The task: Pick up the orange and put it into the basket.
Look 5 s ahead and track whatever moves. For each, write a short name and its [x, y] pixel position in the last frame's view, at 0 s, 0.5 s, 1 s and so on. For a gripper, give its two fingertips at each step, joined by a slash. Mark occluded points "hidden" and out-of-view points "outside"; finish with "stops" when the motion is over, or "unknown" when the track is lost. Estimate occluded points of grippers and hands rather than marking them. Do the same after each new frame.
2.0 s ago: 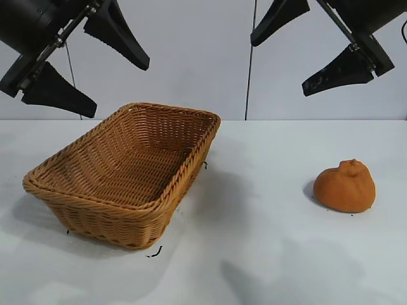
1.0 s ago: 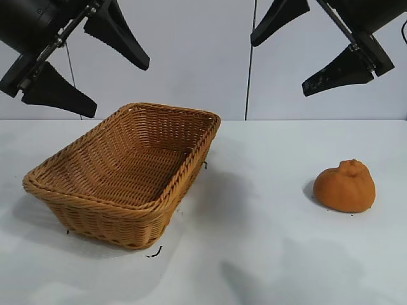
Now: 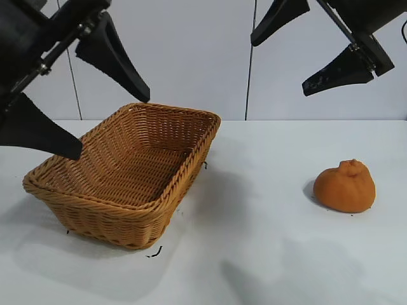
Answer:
brown wicker basket: [124, 174] [124, 174] [124, 174] [124, 174] [124, 174] [124, 174] [124, 174] [124, 174] [124, 175] [134, 173] [140, 149]
left gripper: [79, 151]/[148, 97] [34, 186]/[118, 135] [21, 194]/[97, 140] [33, 207]/[100, 153] [45, 220]/[104, 167] [49, 239]/[101, 185] [49, 265]/[96, 211] [64, 251]/[97, 213] [73, 240]/[83, 222] [83, 226]/[89, 212] [84, 186]/[90, 172]

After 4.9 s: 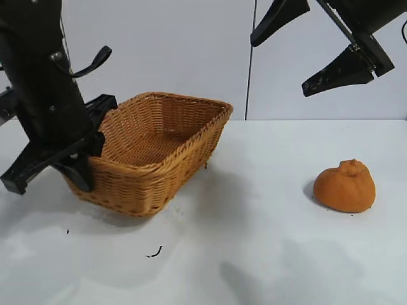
brown wicker basket: [141, 151] [138, 140] [150, 144] [159, 163] [160, 175] stops
left gripper: [89, 189]/[95, 175] [59, 168]/[67, 155] [60, 153]/[71, 148] [70, 164]/[82, 162] [73, 177]/[85, 176] [51, 180]/[106, 172] [41, 130]/[101, 119] [11, 111]/[37, 100] outside outside outside

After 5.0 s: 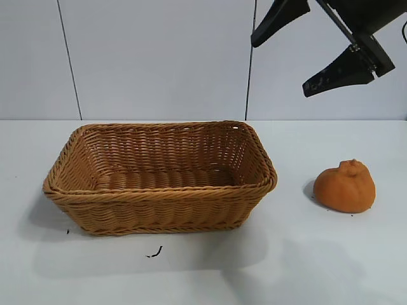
orange plush fruit: [345, 187] [345, 187] [345, 187] [345, 187] [346, 185] [347, 183] [350, 153] [355, 77] [275, 74] [169, 101] [161, 166]
right gripper: [252, 43]/[305, 91] [269, 47]/[325, 86] [301, 56]/[363, 77] [342, 76]/[405, 76] [343, 121]/[385, 118] [344, 165]/[365, 160] [350, 154]/[363, 149] [354, 79]/[368, 74] [273, 78]/[287, 72] [169, 106]/[183, 100] [161, 169]/[172, 163]

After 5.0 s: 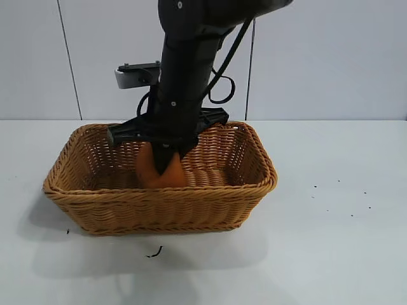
orange plush fruit: [160, 171] [160, 181] stops
right gripper: [161, 174]/[171, 168] [141, 181]/[197, 164] [129, 81]/[194, 72] [217, 56]/[274, 54] [318, 49]/[376, 51] [354, 90]/[406, 91] outside outside outside outside outside

